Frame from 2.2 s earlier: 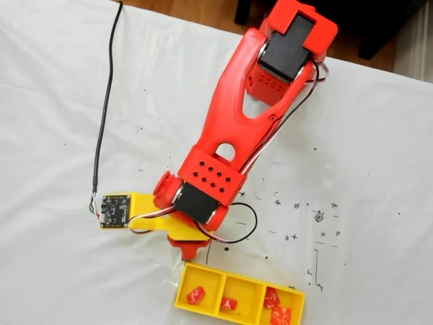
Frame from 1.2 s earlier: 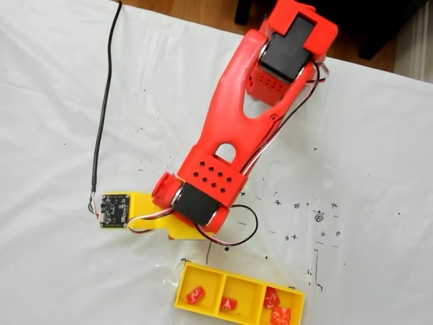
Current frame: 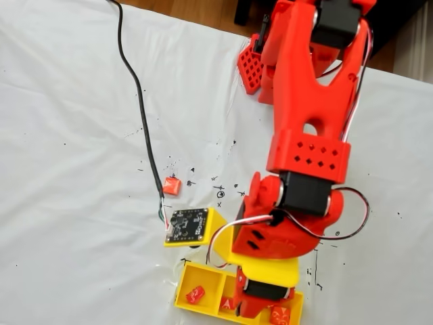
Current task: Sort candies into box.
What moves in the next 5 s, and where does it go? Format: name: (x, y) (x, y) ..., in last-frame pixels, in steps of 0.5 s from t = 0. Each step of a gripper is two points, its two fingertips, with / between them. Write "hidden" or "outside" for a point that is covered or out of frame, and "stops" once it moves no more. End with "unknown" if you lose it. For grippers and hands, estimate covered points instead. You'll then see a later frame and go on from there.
red wrapped candy: (237, 300) (239, 299) (232, 286) stops
robot gripper: (239, 312)/(240, 295) (239, 310)/(241, 294) (252, 324)/(243, 292) (243, 301)/(240, 279) (226, 248)/(227, 237) (194, 199)/(197, 188) (174, 190)/(178, 170) (172, 201)/(175, 169) (171, 206)/(174, 172) (169, 211)/(172, 176) (167, 212)/(172, 177)

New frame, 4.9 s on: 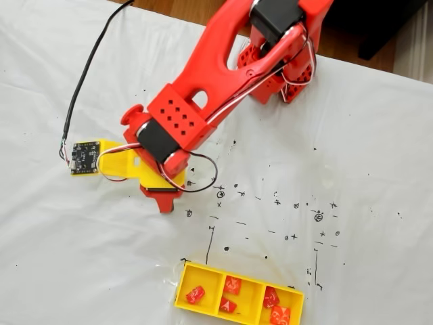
robot gripper: (167, 212)/(172, 177) (167, 213)/(172, 177) (167, 210)/(172, 177) (168, 208)/(172, 178) (171, 200)/(174, 183) (175, 220)/(179, 204) (182, 259)/(186, 243) (188, 291)/(191, 275) (188, 298)/(191, 282) (187, 305)/(191, 289) (201, 321)/(194, 292)

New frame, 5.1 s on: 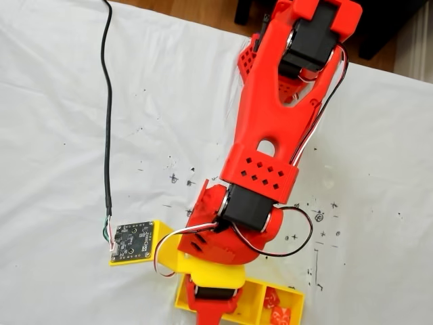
robot gripper: (204, 324)/(195, 292) (194, 311)/(195, 296) (215, 256)/(217, 246) (252, 179)/(253, 169) (262, 166)/(263, 157) (272, 166)/(271, 157) (307, 161)/(300, 155) (323, 151)/(315, 150) (327, 149)/(317, 149) stops

